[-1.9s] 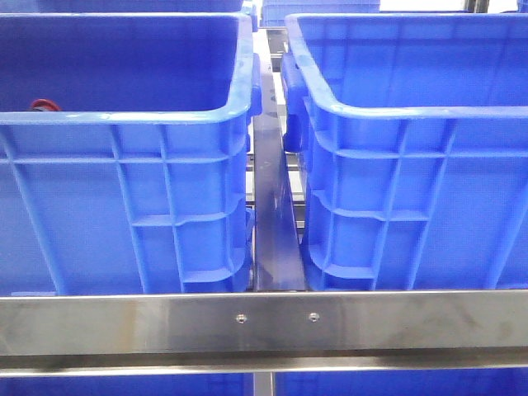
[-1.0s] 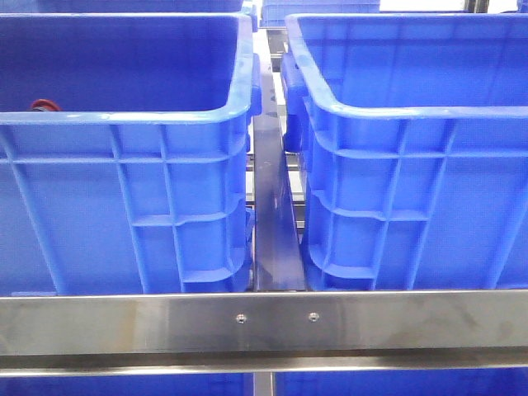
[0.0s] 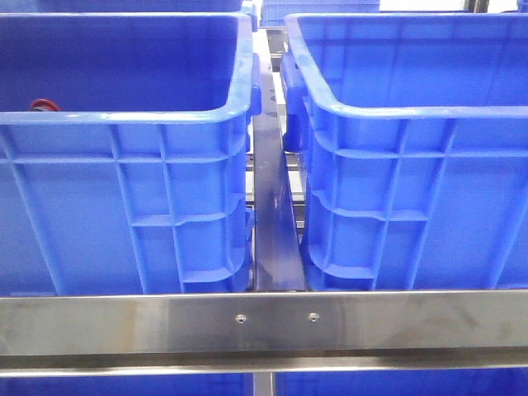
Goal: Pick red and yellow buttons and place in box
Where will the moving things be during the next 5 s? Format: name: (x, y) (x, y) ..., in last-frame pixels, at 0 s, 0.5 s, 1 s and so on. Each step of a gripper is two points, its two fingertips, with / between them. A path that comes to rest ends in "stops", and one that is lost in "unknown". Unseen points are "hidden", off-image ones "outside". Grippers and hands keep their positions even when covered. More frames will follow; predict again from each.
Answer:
red push button: (44, 112) (44, 112) (44, 112) (44, 112) hidden hidden (46, 111) (43, 0) hidden hidden hidden
left gripper: outside outside outside (35, 98)/(45, 86) (35, 123)/(48, 108) (38, 139)/(51, 124) (38, 122)/(51, 114) outside outside outside outside

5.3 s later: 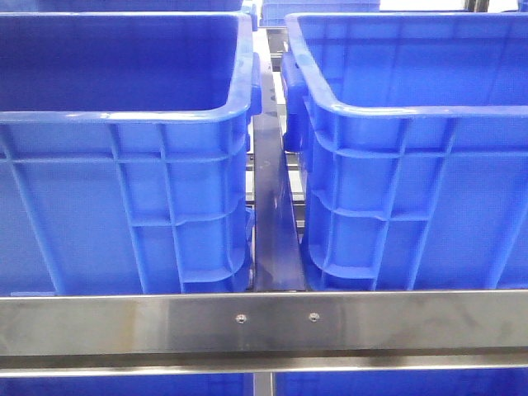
red push button: hidden hidden hidden hidden hidden hidden hidden hidden hidden (410, 34) (423, 87)

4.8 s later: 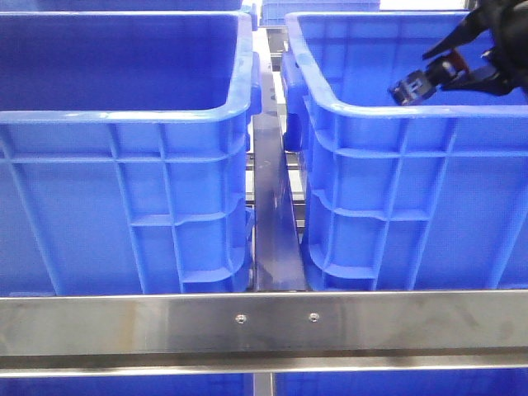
red push button: (428, 79) (415, 98) (417, 111) hidden hidden hidden hidden hidden hidden hidden hidden
right gripper: (423, 57)/(441, 87) (404, 79)/(423, 107) (406, 97)/(425, 124) (405, 95)/(438, 140) (428, 79)/(466, 128) outside outside outside outside outside outside

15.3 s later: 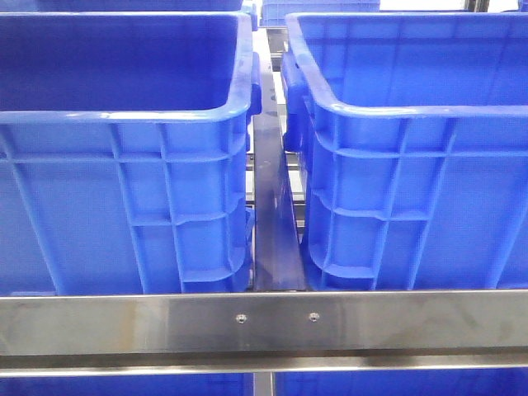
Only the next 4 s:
yellow push button: hidden hidden hidden hidden hidden (472, 89) (479, 96) (479, 109) (476, 114)
right gripper: outside outside outside outside outside (463, 68)/(480, 93) (466, 77)/(483, 101) (457, 76)/(493, 115) (455, 65)/(498, 106)

